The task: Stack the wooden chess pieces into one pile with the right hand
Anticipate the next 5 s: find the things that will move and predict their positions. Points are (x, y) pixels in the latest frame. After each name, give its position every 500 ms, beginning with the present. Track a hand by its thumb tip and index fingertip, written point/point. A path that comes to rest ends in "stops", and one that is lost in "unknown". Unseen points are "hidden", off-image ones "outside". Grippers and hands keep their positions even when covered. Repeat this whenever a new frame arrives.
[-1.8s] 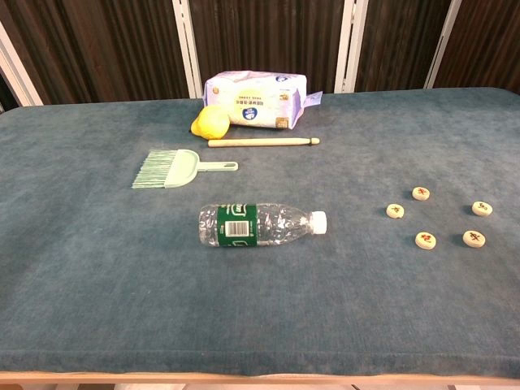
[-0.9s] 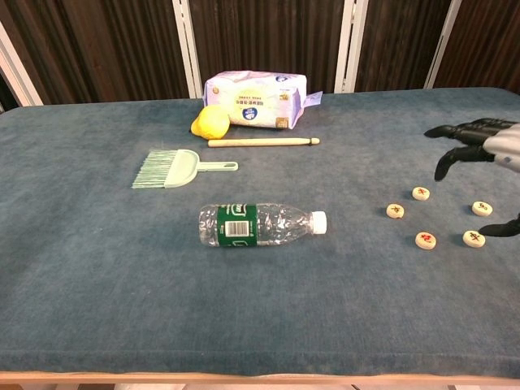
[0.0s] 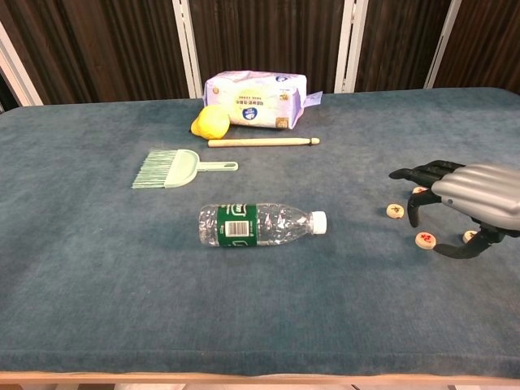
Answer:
wooden chess piece with red character: (426, 241) (426, 241) (419, 213) (410, 192) (397, 198) (397, 204) stops
right robot hand: (435, 248)/(414, 225) (431, 249)/(416, 233) (423, 222)/(411, 206) (413, 201)/(403, 185) (400, 206)/(391, 193) (400, 211)/(388, 197) (407, 207)/(387, 189) (447, 220)/(417, 192) (503, 247)/(467, 216) (494, 247)/(470, 226) (483, 249)/(466, 232)

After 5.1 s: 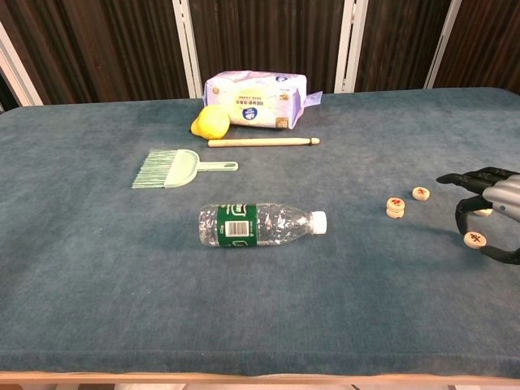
wooden chess piece with black character: (474, 240) (471, 231) (422, 181) (400, 193) (398, 197) stops
wooden chess piece with black character: (482, 209) (482, 209) (482, 209) (482, 209) (482, 209) (482, 209) (482, 209) (482, 209) (485, 211) (474, 194) (416, 171)
right robot hand: (482, 249)/(465, 233) (477, 240)/(461, 223) (427, 188)/(414, 175) (404, 201)/(392, 188) (403, 204)/(389, 189) (410, 201)/(393, 184) (472, 207)/(453, 188) (487, 214)/(471, 198) (483, 219)/(474, 206) (474, 203)/(463, 188) (416, 180)/(405, 167)

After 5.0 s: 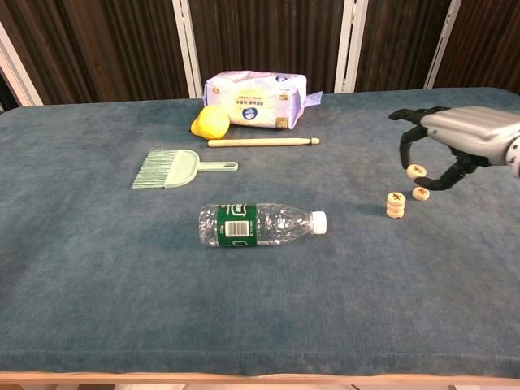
wooden chess piece with black character: (416, 171) (407, 183) (400, 191) stops
wooden chess piece with red character: (421, 193) (421, 193) (421, 193) (421, 193) (421, 193) (421, 193) (421, 193) (421, 190) (420, 175) (408, 174) (403, 187)
right robot hand: (416, 180)/(405, 167) (408, 192)/(397, 179) (401, 199)/(390, 187) (404, 196)/(388, 180) (431, 189)/(416, 173) (431, 196)/(416, 180) (425, 199)/(413, 185) (424, 197)/(415, 184) (423, 183)/(414, 170) (411, 182)/(401, 169) (407, 194)/(396, 181)

